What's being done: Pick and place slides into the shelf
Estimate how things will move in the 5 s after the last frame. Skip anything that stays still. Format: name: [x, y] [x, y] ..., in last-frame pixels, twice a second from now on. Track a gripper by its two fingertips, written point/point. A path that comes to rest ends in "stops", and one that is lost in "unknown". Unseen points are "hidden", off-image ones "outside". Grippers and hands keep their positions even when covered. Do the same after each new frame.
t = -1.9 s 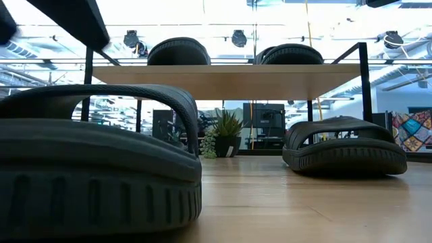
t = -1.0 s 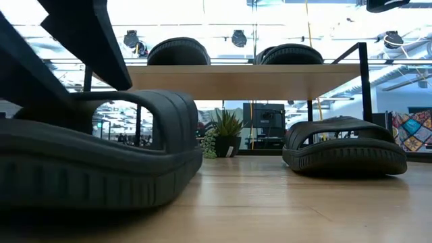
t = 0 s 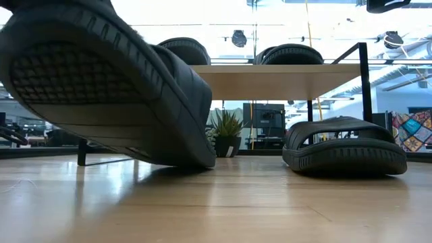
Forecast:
black slide sandal: [109, 86] [95, 125] [86, 148] [86, 148] [89, 147] [96, 144] [105, 136] [116, 120] [128, 105] [145, 113] [151, 124]
robot's left gripper: [129, 61]/[129, 62] [55, 91]/[48, 94] [27, 96]/[5, 101] [46, 63]/outside [107, 92]/[32, 156] [129, 85]/[88, 134] [137, 124]/[113, 155] [117, 111]/[116, 112] [149, 104]/[149, 104] [168, 112]/[168, 112] [165, 122]/[165, 123]

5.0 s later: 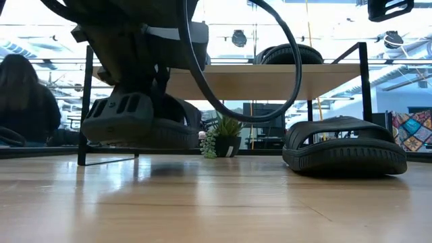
black slide sandal: [151, 124] [151, 134] [148, 141] [145, 146] [143, 146] [143, 146] [146, 146] [153, 146] [157, 146] stops
robot's left gripper: [165, 122]/[165, 123] [166, 127]/[165, 132] [161, 129]/[158, 141] [157, 115]/[150, 138] [144, 97]/[129, 116] [78, 108]/[75, 109] [101, 158]/[101, 158] [123, 159]/[122, 159] [126, 161]/[126, 161] [65, 96]/[65, 96] [90, 15]/[90, 15]

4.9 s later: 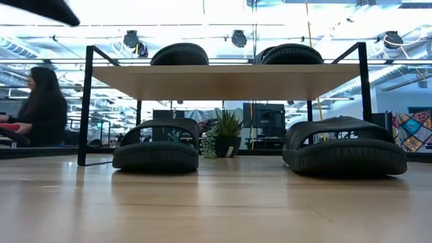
black slide sandal: [180, 56] [180, 56] [180, 56] [180, 56] [180, 56] [184, 54] [187, 51] stops
robot's left gripper: [80, 28]/[80, 28] [94, 19]/[94, 19] [85, 57]/[85, 57] [89, 60]/[89, 60] [95, 67]/[95, 67] [103, 68]/[103, 68] [103, 62]/[103, 62] [97, 61]/[97, 61] [57, 33]/[57, 33] [2, 15]/[2, 15] [18, 21]/[17, 20]
robot's right gripper: outside outside outside [366, 12]/[366, 12] [358, 34]/[358, 34] [350, 59]/[350, 59] [348, 61]/[348, 61] [349, 38]/[349, 38] outside outside [383, 145]/[383, 145]

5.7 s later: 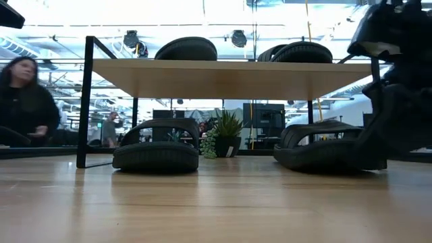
wooden shelf with black frame: [229, 90] [229, 90] [229, 90] [229, 90] [226, 91] [223, 91] stops
robot's left gripper: [18, 21]/[17, 21] [8, 6]/[7, 6] [24, 33]/[24, 32] [20, 36]/[20, 36] [33, 53]/[33, 53] [78, 83]/[78, 83] [75, 86]/[75, 86] [73, 81]/[73, 81] [63, 84]/[63, 84] [61, 98]/[61, 98] [90, 96]/[90, 96]
robot's right gripper: [351, 164]/[351, 164] outside outside [391, 47]/[391, 47] [375, 64]/[375, 64] [357, 66]/[357, 66] outside [355, 57]/[355, 57] [345, 64]/[345, 64] [347, 62]/[347, 62] [348, 62]/[348, 62]

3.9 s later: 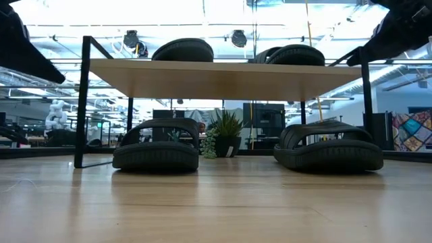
wooden shelf with black frame: [223, 91] [222, 91] [221, 90] [228, 89] [242, 87] [235, 85] stops
black slide sandal: [183, 52] [182, 51] [180, 50] [183, 48] [189, 44] [186, 42] stops
black slide sandal: [288, 57] [288, 56] [288, 55] [295, 51] [308, 44] [304, 45] stops
robot's left gripper: [66, 81]/[66, 81] [58, 97]/[58, 97] [83, 98]/[83, 98] [98, 104]/[98, 104] [104, 102]/[104, 102] [89, 104]/[89, 104] [92, 102]/[92, 102] [75, 99]/[75, 99] [85, 36]/[85, 36] outside outside
robot's right gripper: [347, 66]/[347, 66] [347, 62]/[347, 62] [347, 62]/[347, 62] [357, 64]/[357, 64] [374, 54]/[374, 54] [372, 60]/[372, 60] [364, 66]/[364, 66] [363, 61]/[363, 61] [356, 35]/[356, 35] outside outside

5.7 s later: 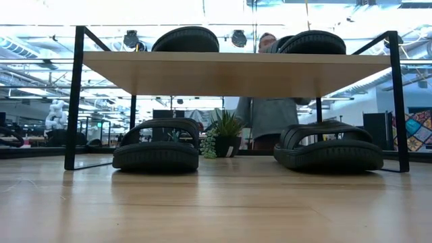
robot's left gripper: outside outside [96, 4]/[96, 4] [95, 19]/[95, 19] [88, 27]/[88, 27] [86, 30]/[86, 30] [91, 49]/[91, 49] [83, 42]/[83, 42] stops
robot's right gripper: outside outside outside [379, 9]/[379, 9] [369, 19]/[369, 19] [359, 27]/[359, 27] [355, 48]/[355, 48] [366, 23]/[366, 23] [366, 14]/[366, 14] stops

